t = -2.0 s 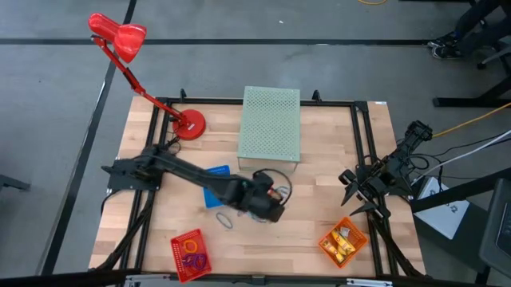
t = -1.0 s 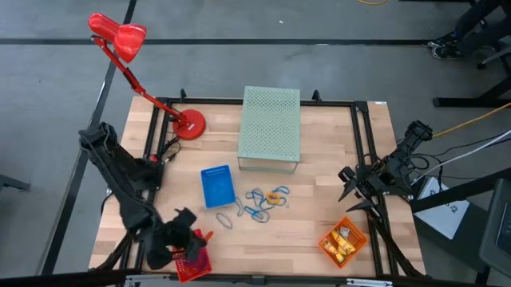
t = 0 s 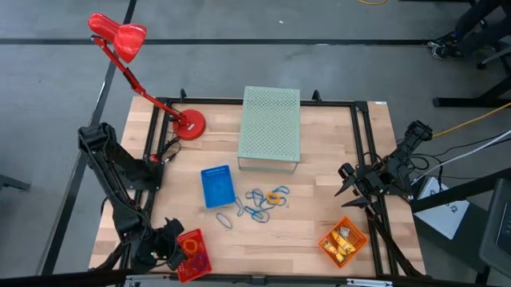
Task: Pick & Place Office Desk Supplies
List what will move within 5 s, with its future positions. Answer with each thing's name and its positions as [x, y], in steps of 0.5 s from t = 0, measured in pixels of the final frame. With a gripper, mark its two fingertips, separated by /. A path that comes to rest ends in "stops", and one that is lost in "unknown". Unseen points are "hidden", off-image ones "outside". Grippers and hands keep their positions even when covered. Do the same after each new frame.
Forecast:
robot's left gripper: [185, 257]/[188, 260] [205, 230]/[206, 233] [239, 190]/[241, 194] [265, 191]/[267, 196] [286, 196]/[286, 201] [280, 198]/[280, 203] [277, 197]/[277, 202] [276, 199]/[276, 204] [281, 201]/[281, 201] [291, 192]/[291, 192] [311, 177]/[311, 177]
robot's right gripper: [341, 206]/[335, 196] [349, 200]/[342, 190] [388, 165]/[378, 155] [370, 145]/[361, 140] [366, 147]/[358, 142] [361, 152]/[353, 148] [358, 154]/[351, 149] stops

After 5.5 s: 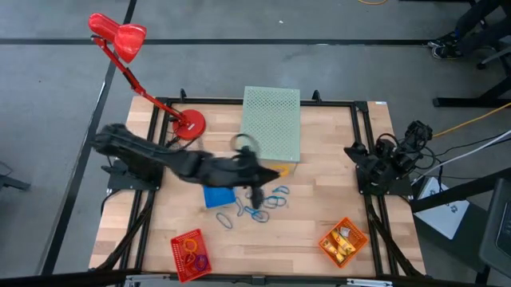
yellow hair tie: [281, 170] [245, 202] [208, 234] [188, 253] [193, 253] stops
gray-blue hair tie: [224, 221] [224, 221] [224, 221] [224, 221] [224, 221] [224, 221] hidden hidden hidden hidden [249, 226]
robot's left gripper: [279, 171]/[279, 171] [215, 222]/[215, 222] [182, 245]/[182, 245] [189, 258]/[189, 259] [197, 257]/[197, 263] [228, 209]/[227, 214] [234, 219]/[233, 226] [232, 220]/[229, 226] [231, 223]/[228, 229] [229, 227]/[228, 229] [240, 231]/[240, 232]
robot's right gripper: [350, 155]/[344, 149] [345, 149]/[342, 145] [343, 146]/[341, 143] [343, 146]/[340, 143] [342, 147]/[340, 144] [343, 149]/[340, 146] [343, 150]/[340, 147] [342, 150]/[339, 147] [341, 153]/[338, 149] stops

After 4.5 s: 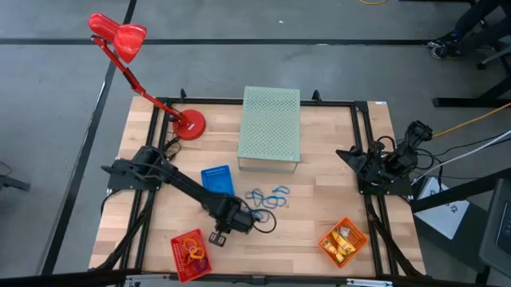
gray-blue hair tie: hidden [249, 226] [241, 216] [231, 202] [222, 188] [217, 190] [217, 191] [217, 191] hidden hidden hidden
robot's left gripper: [229, 227]/[228, 229] [240, 231]/[240, 232] [271, 215]/[271, 215] [258, 180]/[258, 180] [223, 182]/[223, 182] [216, 188]/[218, 191] [241, 173]/[241, 177] [244, 195]/[242, 203] [245, 213]/[240, 219] [242, 211]/[237, 217] [242, 206]/[237, 212]

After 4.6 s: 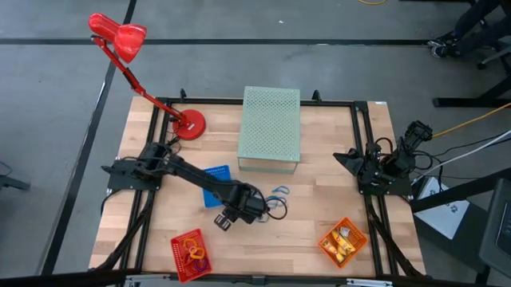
gray-blue hair tie: hidden hidden hidden hidden [286, 195] [262, 182] [245, 181] [231, 184] [218, 187] hidden hidden
robot's left gripper: [242, 210]/[237, 216] [244, 204]/[239, 210] [241, 210]/[238, 213] [249, 214]/[249, 215] [276, 206]/[276, 206] [263, 183]/[263, 183] [222, 190]/[222, 191] [221, 194]/[221, 195] [217, 190]/[219, 194] [218, 186]/[220, 193] [234, 179]/[236, 186]
robot's right gripper: [336, 158]/[334, 154] [336, 158]/[334, 154] [336, 158]/[334, 154] [336, 158]/[333, 154] [336, 159]/[333, 155] [336, 159]/[333, 155] [335, 155]/[334, 151] [336, 154]/[333, 153] [336, 153]/[334, 151] [367, 193]/[358, 182] [353, 202]/[344, 193]

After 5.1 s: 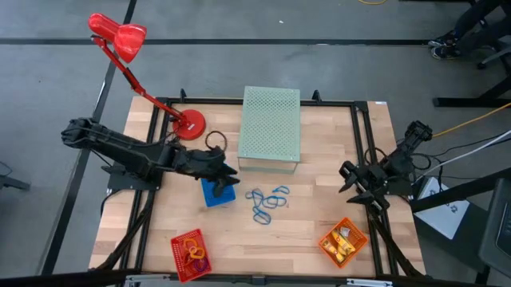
robot's left gripper: [238, 177]/[240, 185] [260, 186]/[262, 195] [255, 182]/[259, 190] [254, 190]/[257, 198] [258, 213]/[258, 222] [262, 217]/[261, 226] [261, 220]/[259, 228] [255, 213]/[254, 221] [256, 210]/[254, 218] [255, 210]/[253, 216] [250, 220]/[250, 220]
robot's right gripper: [347, 202]/[339, 193] [347, 203]/[339, 194] [350, 213]/[341, 205] stops

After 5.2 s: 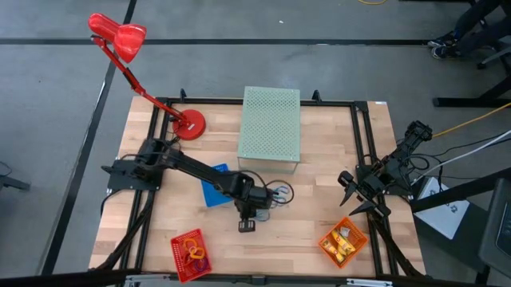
bright blue hair tie: hidden [270, 190] [232, 184] [228, 186] [223, 188] [220, 190] [220, 190] hidden hidden hidden [220, 190]
gray-blue hair tie: [261, 216] [261, 216] [261, 216] [261, 216] [261, 216] [261, 216] [261, 216] hidden hidden hidden [287, 199]
robot's left gripper: [253, 221]/[253, 221] [247, 206]/[247, 206] [230, 192]/[230, 193] [212, 192]/[212, 192] [210, 188]/[212, 193] [228, 190]/[229, 198] [263, 197]/[263, 206] [271, 217]/[270, 225] [265, 223]/[265, 230] [263, 225]/[264, 228] [276, 221]/[276, 221]

